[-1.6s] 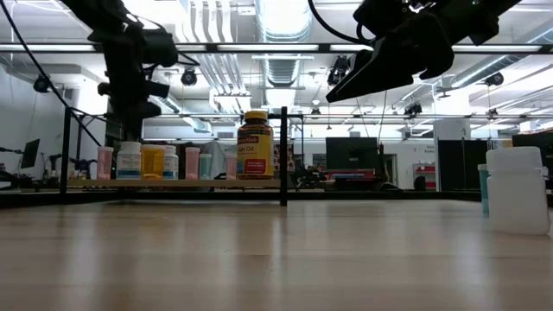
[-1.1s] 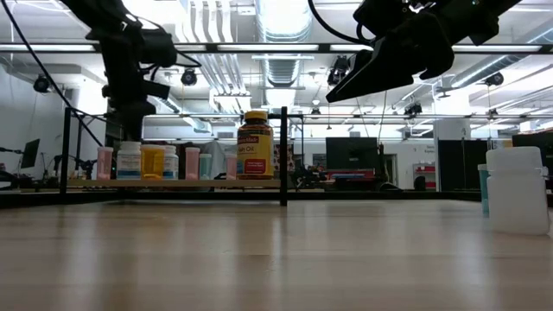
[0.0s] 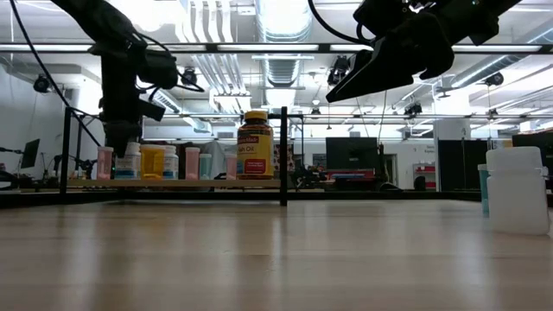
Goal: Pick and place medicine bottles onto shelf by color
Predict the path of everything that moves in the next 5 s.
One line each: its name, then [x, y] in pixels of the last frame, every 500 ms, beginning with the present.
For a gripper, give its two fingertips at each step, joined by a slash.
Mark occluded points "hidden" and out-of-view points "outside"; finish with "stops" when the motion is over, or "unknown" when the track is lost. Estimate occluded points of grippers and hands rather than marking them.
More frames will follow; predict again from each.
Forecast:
robot's left gripper: [120, 155]/[120, 155] [125, 148]/[125, 148] [131, 147]/[131, 147] [121, 144]/[121, 144] [125, 145]/[125, 145] [125, 144]/[125, 144] [122, 140]/[122, 140] [168, 99]/[168, 99] outside [212, 22]/[212, 22] [211, 14]/[211, 14]
robot's right gripper: [338, 94]/[328, 96] [338, 94]/[328, 96] [338, 94]/[328, 96] [338, 94]/[328, 96] [339, 94]/[328, 96] [339, 94]/[328, 96] [339, 94]/[328, 96] [338, 92]/[331, 99] [370, 85]/[356, 101] [470, 93]/[440, 116] [523, 128]/[490, 143]

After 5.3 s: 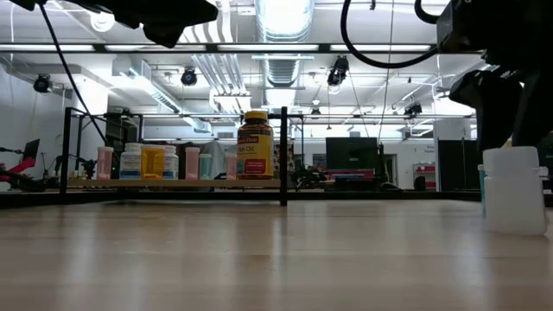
white bottle with tan label: [514, 191] [503, 191] [503, 191] [505, 191] [481, 190] [442, 189] [439, 190] [438, 190] [438, 190] [438, 190] [434, 185]
robot's left gripper: [212, 12]/[212, 12] [212, 12]/[212, 12] [213, 9]/[213, 9] [213, 3]/[213, 3] outside outside outside stops
robot's right gripper: [531, 154]/[494, 162] [537, 160]/[497, 167] [531, 125]/[483, 143] [531, 169]/[489, 175] [507, 158]/[477, 165] [369, 57]/[362, 63] [411, 81]/[392, 91] [451, 129]/[413, 137] [449, 161]/[414, 166] [447, 168]/[419, 171] [441, 168]/[423, 170]

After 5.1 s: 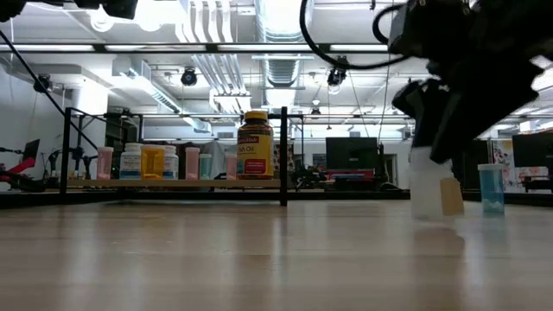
white bottle with tan label: [433, 183] [352, 151] [271, 118] [208, 101] [214, 140] [213, 153] [212, 159] [209, 162] stops
robot's left gripper: outside outside outside outside outside outside outside outside outside outside [204, 1]/[204, 1]
robot's right gripper: [435, 160]/[418, 163] [333, 52]/[327, 61] [235, 43]/[234, 45] [209, 95]/[210, 93] [215, 122]/[216, 119] [216, 139]/[217, 135] [213, 145]/[214, 140] [212, 147]/[214, 141] [213, 142]/[214, 136] [247, 79]/[246, 79] [318, 49]/[316, 51]

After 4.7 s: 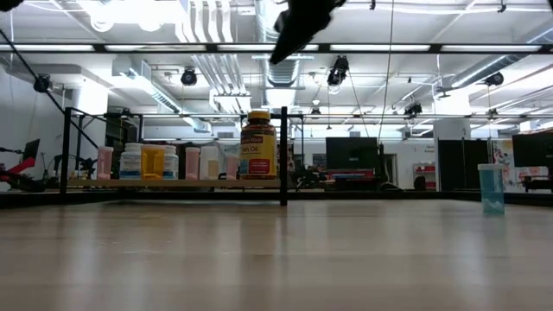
robot's left gripper: outside [195, 38]/[195, 38] [146, 101]/[146, 101] [136, 140]/[136, 140] [133, 143]/[133, 143] [134, 143]/[134, 143] [134, 142]/[134, 142] [131, 142]/[131, 142] [133, 141]/[133, 141] [130, 141]/[130, 141] [129, 153]/[129, 153]
robot's right gripper: [278, 62]/[276, 64] [332, 46]/[330, 47] [345, 59]/[343, 60] [346, 71]/[344, 72] stops

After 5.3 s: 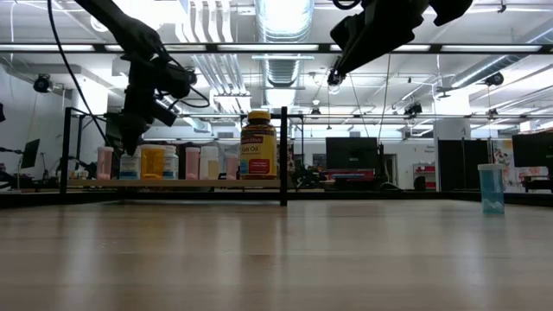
robot's left gripper: [129, 153]/[129, 153] [130, 136]/[130, 136] [135, 139]/[135, 139] [137, 144]/[137, 144] [137, 141]/[137, 141] [133, 140]/[133, 140] [163, 110]/[163, 110] [213, 20]/[213, 20] [210, 4]/[210, 4] stops
robot's right gripper: [343, 70]/[341, 71] [342, 72]/[340, 72] [340, 70]/[338, 70] [340, 70]/[338, 71] [340, 70]/[338, 71] [340, 71]/[338, 72] [338, 70]/[336, 71] [390, 94]/[390, 103] [488, 134]/[489, 134] [491, 169]/[492, 164] [488, 175]/[489, 173]

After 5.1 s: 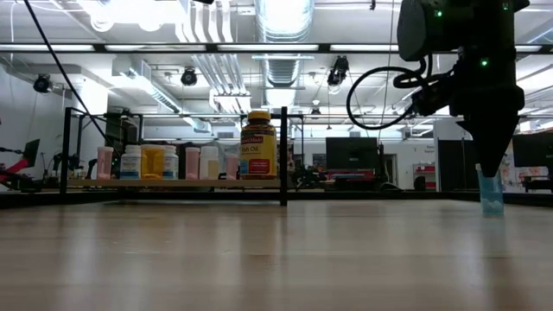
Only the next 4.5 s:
translucent blue pill vial: [490, 189] [447, 179] [342, 128] [270, 96] [240, 76] [226, 78] [217, 113] [224, 105] [241, 79] [258, 143]
robot's left gripper: [212, 2]/[212, 2] [212, 1]/[212, 1] [210, 21]/[210, 21] [216, 45]/[216, 45] [202, 36]/[202, 36] outside [179, 1]/[179, 1] [182, 11]/[182, 11] [195, 41]/[197, 36] [191, 28]/[192, 20]
robot's right gripper: [487, 175]/[488, 173] [447, 166]/[450, 167] [347, 110]/[347, 117] [276, 84]/[275, 88] [246, 60]/[246, 62] [235, 66]/[238, 66] [223, 102]/[226, 101] [221, 83]/[222, 82] [257, 62]/[252, 70] [259, 149]/[257, 151]

